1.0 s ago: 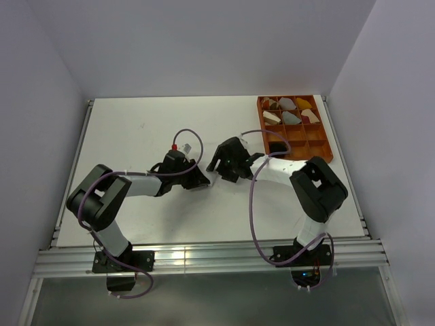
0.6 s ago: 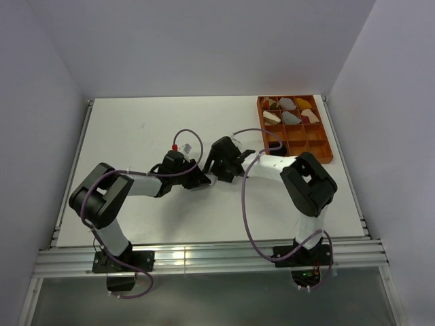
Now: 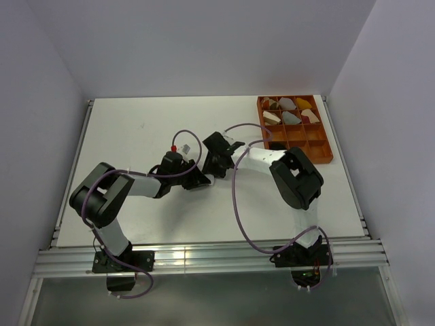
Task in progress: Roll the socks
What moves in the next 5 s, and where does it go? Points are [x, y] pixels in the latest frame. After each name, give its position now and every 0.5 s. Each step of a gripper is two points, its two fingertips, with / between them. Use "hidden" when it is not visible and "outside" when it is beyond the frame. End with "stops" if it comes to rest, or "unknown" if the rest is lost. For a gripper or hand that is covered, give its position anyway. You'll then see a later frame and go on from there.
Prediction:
white sock: [210, 179] [210, 179] [243, 162] [286, 147] [308, 144] [302, 148] [297, 151] stops
robot's left gripper: [206, 183]/[210, 182] [202, 184]/[211, 180] [170, 173]/[184, 164] [120, 161]/[138, 147] [115, 162]/[134, 149] [116, 162]/[135, 149] stops
robot's right gripper: [204, 174]/[212, 177] [207, 173]/[212, 175] [227, 168]/[233, 170] [287, 134]/[293, 136] [310, 139]/[315, 142] [302, 143]/[307, 146] [297, 147]/[302, 150] [296, 151]/[301, 153] [295, 152]/[300, 154] [294, 151]/[302, 155] [292, 146]/[304, 152]

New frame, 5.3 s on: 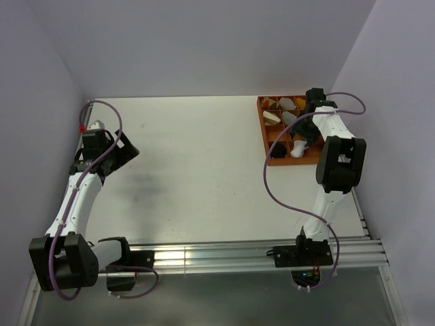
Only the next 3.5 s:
robot's left gripper: [118, 164]/[137, 151] [119, 165]/[138, 152] [119, 165]/[138, 152] [119, 165]/[138, 152] [116, 163]/[135, 150] [87, 134]/[109, 119] [55, 145]/[83, 128] [48, 156]/[76, 139]
robot's right gripper: [294, 139]/[306, 146] [295, 140]/[306, 146] [299, 145]/[303, 147] [297, 145]/[304, 149] [301, 128]/[314, 136] [341, 111]/[363, 126] [360, 150]/[388, 166] [369, 161]/[398, 176]

